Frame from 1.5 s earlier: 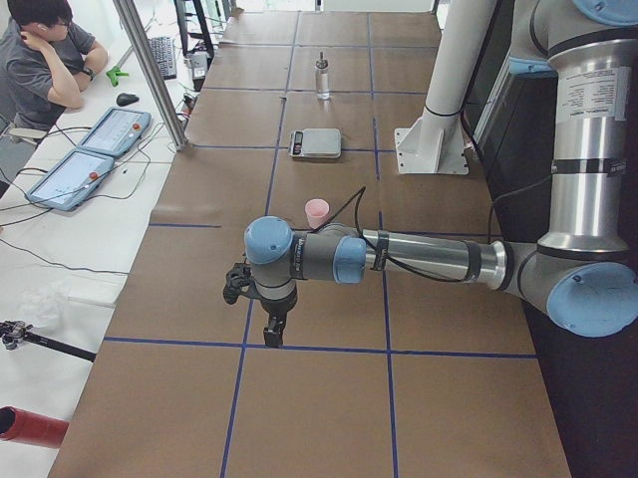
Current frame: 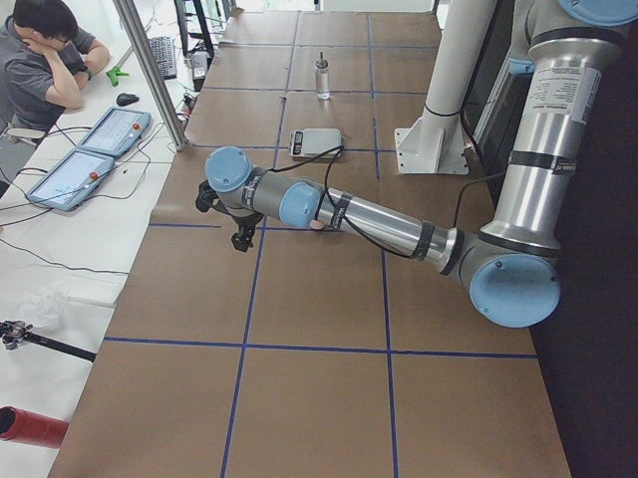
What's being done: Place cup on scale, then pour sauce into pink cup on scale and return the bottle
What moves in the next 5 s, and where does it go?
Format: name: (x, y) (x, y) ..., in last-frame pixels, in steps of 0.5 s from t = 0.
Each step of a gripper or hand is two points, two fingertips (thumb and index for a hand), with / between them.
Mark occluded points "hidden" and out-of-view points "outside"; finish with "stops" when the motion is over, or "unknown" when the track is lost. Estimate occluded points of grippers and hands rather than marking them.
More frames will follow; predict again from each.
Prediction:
pink cup: (317, 214) (317, 214) (317, 214) (317, 214) (317, 214) (317, 214) (316, 185) (315, 157) (314, 128) (317, 126) (321, 126)
robot's left gripper: (253, 241)/(266, 211) (266, 224)/(276, 197) (296, 226)/(297, 200) (311, 227)/(309, 203) (317, 232)/(315, 209) (321, 232)/(320, 211) (319, 218)/(319, 217) (308, 171)/(308, 170) (320, 132)/(319, 131) (326, 128)/(326, 127) (327, 132)/(326, 132)

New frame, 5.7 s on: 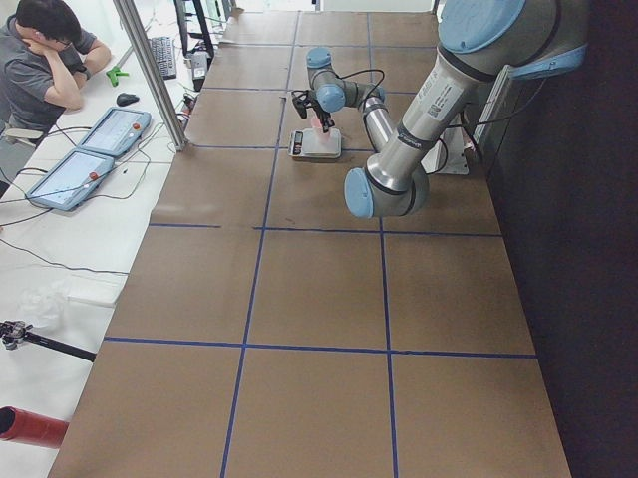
person's right-side hand: (48, 42)/(32, 34) (48, 42)/(32, 34) (48, 42)/(32, 34) (48, 42)/(32, 34) (47, 41)/(31, 33) (46, 41)/(29, 32) (51, 48)/(35, 42) (61, 65)/(51, 65) (71, 82)/(67, 87) stops
robot's left gripper: (327, 133)/(326, 133) (327, 135)/(326, 135) (329, 137)/(324, 130) (331, 132)/(323, 116) (325, 129)/(318, 111) (308, 131)/(302, 112) (290, 139)/(289, 118) (270, 177)/(278, 155) (236, 250)/(257, 228) (237, 288)/(261, 266) (236, 299)/(260, 276)
robot's right gripper: (315, 7)/(313, 0) (315, 7)/(313, 0) (315, 7)/(313, 1) (314, 6)/outside (322, 4)/outside (336, 9)/(336, 3) (342, 25)/(345, 17) (343, 45)/(346, 36) (342, 58)/(343, 48) (338, 71)/(339, 60) (332, 77)/(333, 65)

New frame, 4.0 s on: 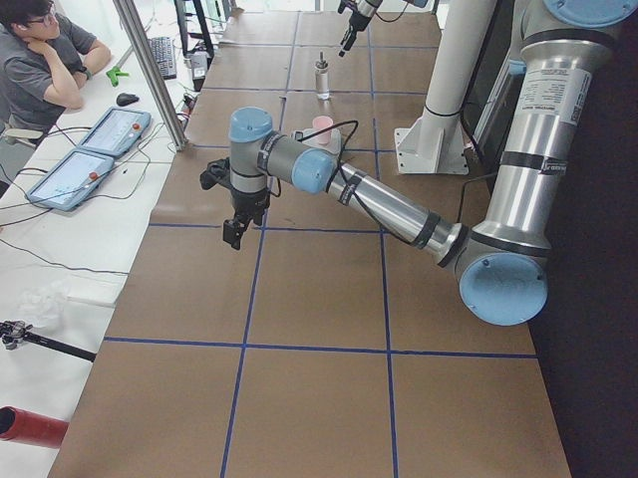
robot's left gripper: (236, 252)/(257, 230) (237, 290)/(261, 267) (235, 299)/(260, 277) (235, 301)/(259, 278) (235, 303)/(259, 280) (235, 304)/(259, 280) (234, 303)/(259, 280) (232, 301)/(257, 279) (227, 302)/(253, 280) stops
robot's right gripper: (342, 59)/(343, 48) (338, 72)/(338, 60) (332, 77)/(333, 65) (329, 81)/(330, 70) (330, 84)/(330, 72) (330, 87)/(330, 75) (329, 91)/(329, 79) (328, 91)/(328, 78) (325, 88)/(325, 75) stops

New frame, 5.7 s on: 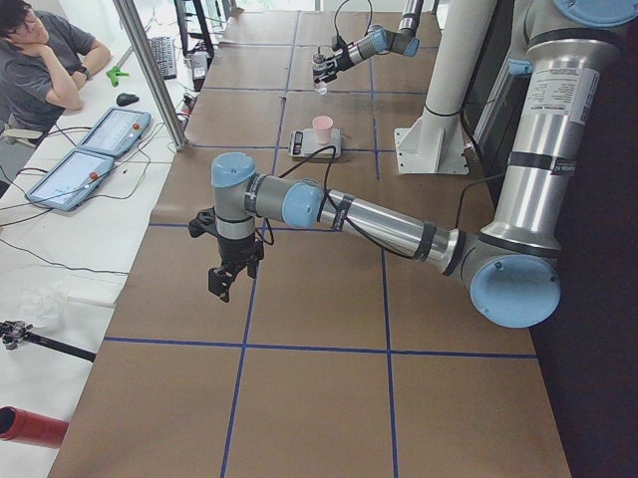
clear glass sauce bottle: (320, 73) (316, 68) (312, 62) (310, 63) (309, 69) (309, 75) (311, 82) stops
person's left-side hand: (24, 48)/(16, 44) (24, 48)/(16, 44) (25, 49)/(17, 45) (25, 48)/(17, 44) (26, 46)/(18, 43) (26, 44)/(19, 42) (42, 47)/(37, 44) (45, 50)/(41, 45) (47, 52)/(43, 47) stops
robot's left gripper: (226, 300)/(252, 279) (229, 307)/(254, 285) (239, 328)/(261, 299) (249, 338)/(270, 308) stops
robot's right gripper: (316, 82)/(316, 73) (314, 76)/(312, 66) (308, 73)/(304, 61) (304, 75)/(300, 60) (308, 84)/(303, 69) (307, 87)/(303, 71) (306, 92)/(303, 77) (306, 90)/(303, 76) (306, 87)/(303, 75) stops

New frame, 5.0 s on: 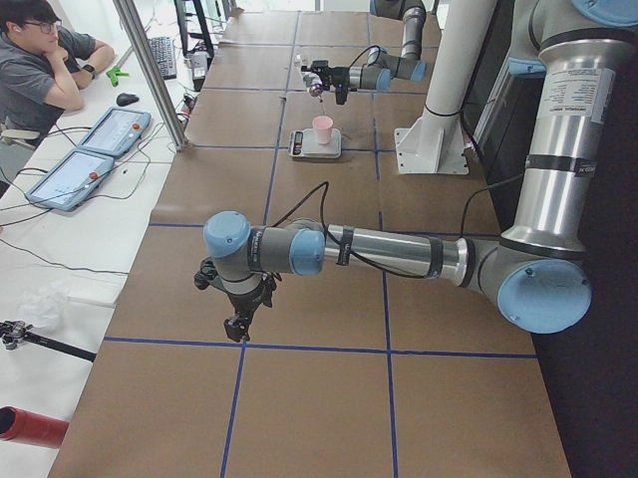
person's left-side hand: (48, 54)/(45, 49) (48, 54)/(46, 48) (49, 54)/(47, 48) (49, 54)/(47, 48) (44, 52)/(40, 48) (38, 51)/(34, 48) (34, 52)/(29, 50) stops
person's right-side hand: (73, 80)/(70, 87) (73, 80)/(70, 87) (73, 80)/(70, 87) (73, 80)/(70, 87) (68, 71)/(69, 80) (63, 61)/(69, 73) (59, 41)/(56, 41) (57, 32)/(50, 25) (58, 33)/(51, 25) (59, 34)/(52, 25) outside
robot's left gripper: (247, 338)/(268, 308) (246, 336)/(267, 306) (246, 335)/(267, 305) (245, 334)/(266, 304) (241, 329)/(263, 300) (240, 327)/(262, 298) (239, 326)/(262, 297) (237, 322)/(260, 294) stops
robot's right gripper: (305, 82)/(302, 71) (306, 85)/(303, 73) (309, 94)/(306, 79) (312, 97)/(309, 81) (309, 92)/(306, 78) (305, 83)/(302, 71) stops

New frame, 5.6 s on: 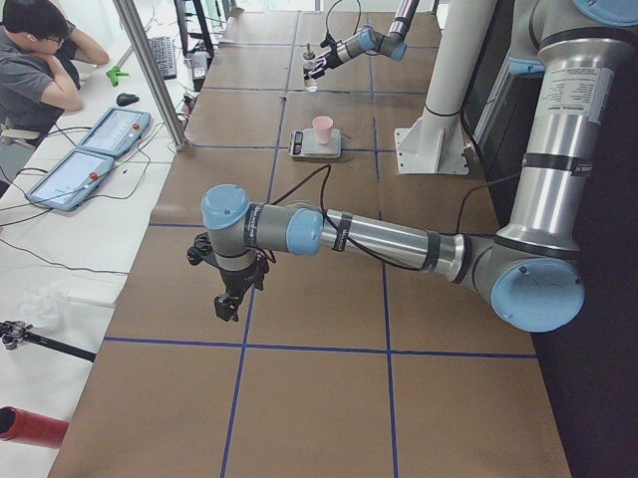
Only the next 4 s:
robot's right gripper: (307, 81)/(309, 74) (308, 82)/(310, 75) (308, 84)/(310, 76) (309, 84)/(311, 76) (311, 85)/(312, 74) (315, 85)/(317, 73) (326, 82)/(328, 69) (340, 67)/(340, 53) (343, 50)/(338, 36)

